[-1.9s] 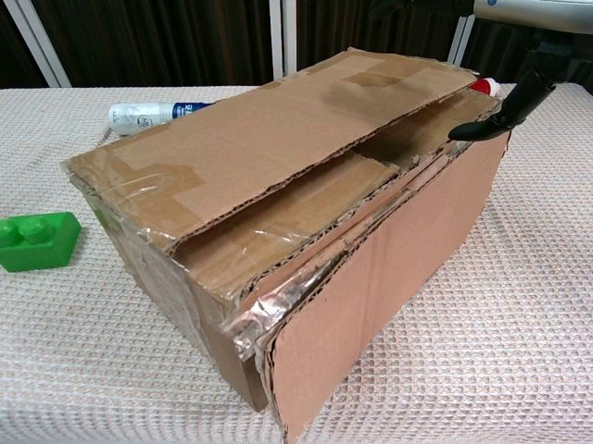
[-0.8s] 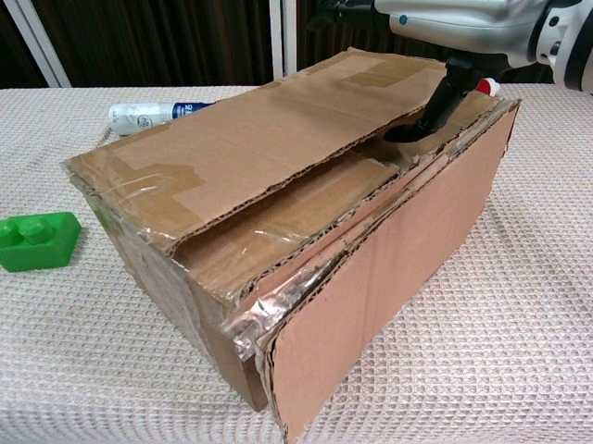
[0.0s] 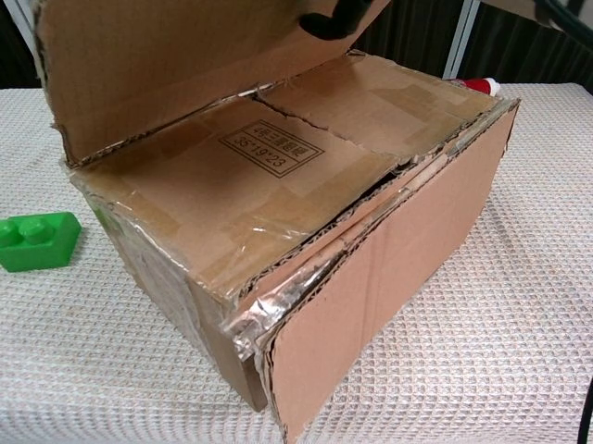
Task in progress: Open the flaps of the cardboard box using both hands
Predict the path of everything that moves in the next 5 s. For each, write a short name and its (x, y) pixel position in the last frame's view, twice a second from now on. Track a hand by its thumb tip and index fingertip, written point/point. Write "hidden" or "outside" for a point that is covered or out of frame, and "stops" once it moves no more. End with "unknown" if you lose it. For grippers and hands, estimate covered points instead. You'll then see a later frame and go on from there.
cardboard box: (295, 220) (295, 220) (295, 220) (295, 220) (295, 220) (294, 220) (292, 222) (289, 225) (316, 213) (324, 208) (324, 208)
right robot hand: (300, 21)/(246, 0) outside outside (341, 0)/(329, 5) (347, 43)/(330, 86) (355, 82)/(346, 134) (343, 96)/(339, 145) (341, 109)/(339, 153) (355, 93)/(363, 135) (378, 22)/(394, 73) (424, 0)/(434, 17)

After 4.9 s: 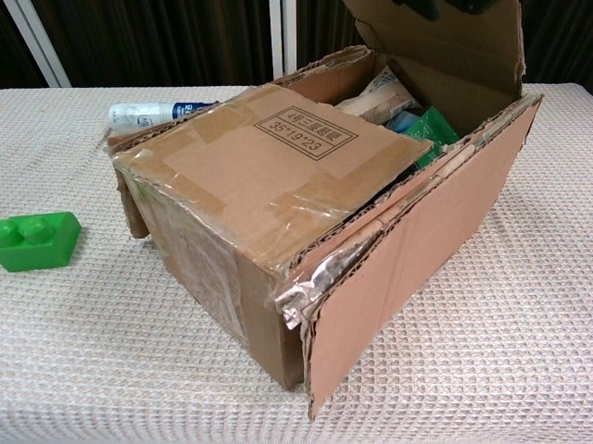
cardboard box: (324, 208) (324, 208) (324, 208) (324, 208) (324, 208) (324, 208) (320, 210) (311, 215) (308, 218) stops
left robot hand: outside outside outside outside outside (293, 90)/(343, 64) (333, 137)/(355, 117) (351, 110)/(347, 109) (332, 0)/(313, 43) outside (61, 28)/(127, 36)

